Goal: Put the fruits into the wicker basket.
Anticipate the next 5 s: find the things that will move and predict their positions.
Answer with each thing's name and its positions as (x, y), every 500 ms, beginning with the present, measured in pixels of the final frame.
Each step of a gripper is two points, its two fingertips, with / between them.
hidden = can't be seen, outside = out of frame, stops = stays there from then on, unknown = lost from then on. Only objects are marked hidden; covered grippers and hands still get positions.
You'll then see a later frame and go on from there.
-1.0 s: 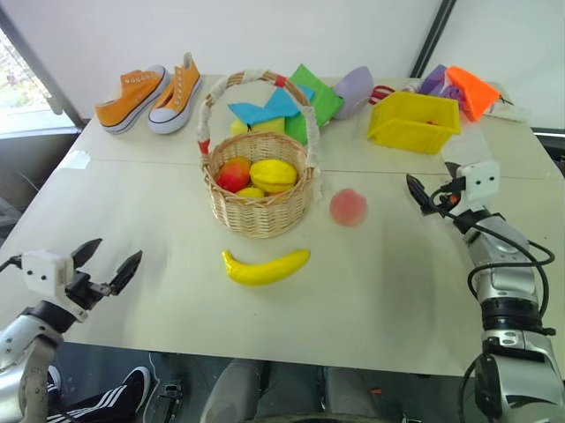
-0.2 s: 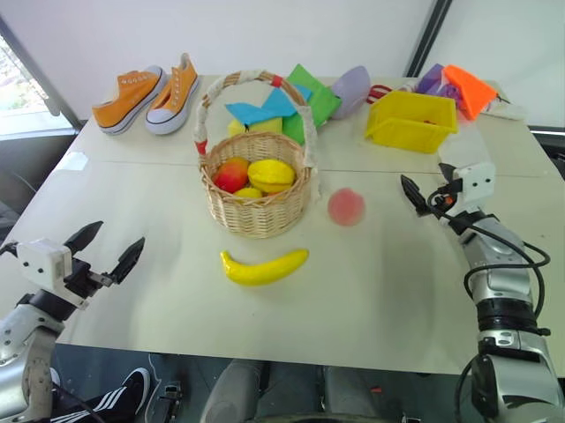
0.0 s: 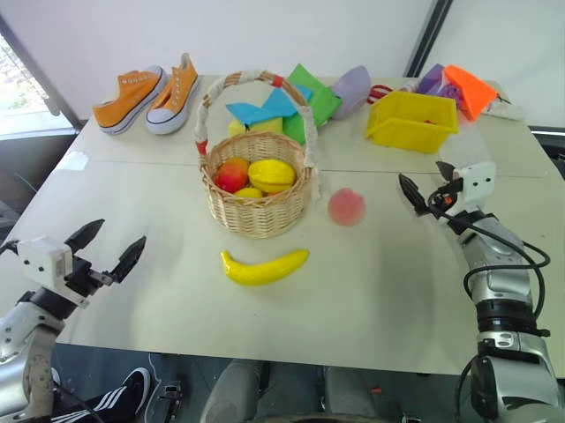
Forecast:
pink peach: (347, 207) (347, 207) (347, 207) (347, 207) (344, 205) (325, 194) (254, 157) (237, 167) (238, 161) stops
wicker basket: (258, 163) (258, 163) (258, 163) (258, 163) (258, 163) (257, 163) (250, 162) (242, 162) (252, 162) stops
left gripper: (105, 219)/(147, 235) (130, 234)/(163, 257) (145, 238)/(174, 274) (145, 236)/(176, 270) (150, 236)/(180, 271) (148, 234)/(179, 267) (136, 225)/(171, 253) (136, 226)/(172, 255) (198, 229)/(222, 268) (235, 239)/(252, 279) (259, 251)/(270, 290)
right gripper: (399, 173)/(436, 161) (370, 186)/(399, 165) (335, 201)/(359, 174) (335, 211)/(359, 185) (328, 219)/(354, 191) (307, 207)/(334, 179) (235, 173)/(265, 139) (220, 167)/(245, 136) (319, 221)/(332, 182) (355, 252)/(367, 209) (373, 274)/(385, 227)

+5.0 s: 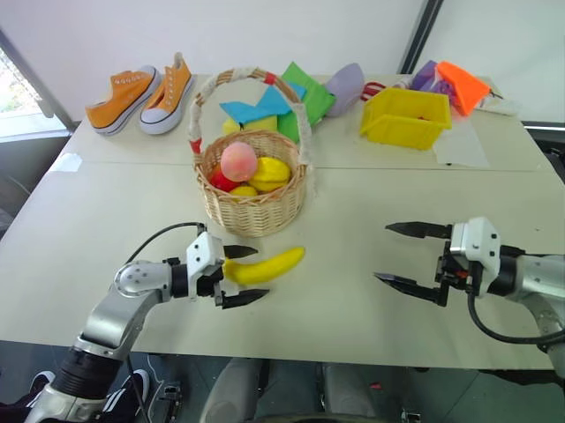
pink peach: (238, 161) hidden hidden hidden (239, 174) (238, 171) (236, 172) (233, 173) (254, 173) (350, 174) (412, 178)
yellow banana: (260, 268) (263, 229) (267, 180) (259, 138) (248, 138) (264, 167) (265, 175) (262, 175) (283, 175) (378, 179) (442, 185)
wicker basket: (252, 162) (252, 162) (252, 162) (252, 160) (252, 162) (252, 162) (249, 162) (244, 163) (265, 164) (366, 166) (433, 171)
left gripper: (259, 251)/(270, 290) (259, 220)/(270, 246) (257, 176)/(271, 195) (247, 139)/(263, 151) (240, 135)/(255, 143) (241, 139)/(267, 158) (195, 165)/(228, 190) (135, 197)/(174, 219) (120, 214)/(158, 236) (190, 200)/(217, 229) (233, 190)/(253, 223)
right gripper: (373, 274)/(385, 227) (368, 254)/(382, 208) (363, 230)/(381, 186) (359, 210)/(380, 167) (350, 210)/(371, 167) (348, 208)/(369, 167) (329, 189)/(350, 157) (298, 159)/(317, 140) (306, 136)/(322, 131) (416, 144)/(428, 140) (482, 153)/(498, 149)

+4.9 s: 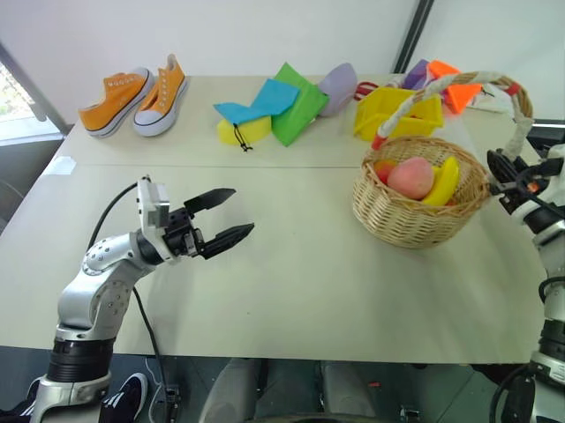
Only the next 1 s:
left gripper: (236, 190)/(255, 224) (222, 189)/(245, 217) (208, 187)/(235, 211)
right gripper: (488, 152)/(499, 149) (459, 160)/(493, 152) (430, 168)/(487, 154)

